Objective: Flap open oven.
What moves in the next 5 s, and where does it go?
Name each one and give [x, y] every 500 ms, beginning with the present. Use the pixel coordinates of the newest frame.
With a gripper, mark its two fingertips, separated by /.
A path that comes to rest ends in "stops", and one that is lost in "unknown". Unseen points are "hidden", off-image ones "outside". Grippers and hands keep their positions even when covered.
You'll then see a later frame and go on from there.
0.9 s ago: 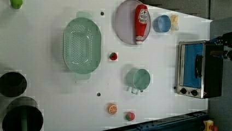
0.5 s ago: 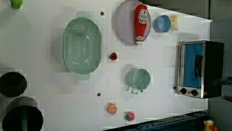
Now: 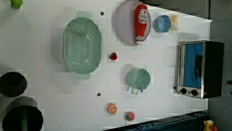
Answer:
blue oven door with black handle: [192, 66] [192, 66] [192, 66] [192, 66] [192, 66] [192, 66] [192, 66] [191, 66] [187, 66] [181, 66] [175, 65]
black robot gripper: [226, 83]/[228, 93] [211, 85]/[213, 90] [207, 79]/[208, 81] [206, 70]/[207, 72] [206, 67]/[206, 68] [202, 67]/[202, 69] [198, 66]/[198, 67] [195, 65]/[195, 66] [188, 65]/[188, 66] [179, 65]/[179, 66] [170, 66]/[170, 68]

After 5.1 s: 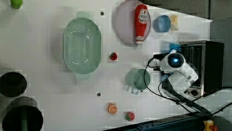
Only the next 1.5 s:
black robot gripper: [168, 67]/[168, 68] [167, 63]/[167, 65] [170, 56]/[170, 58] [183, 47]/[183, 50]

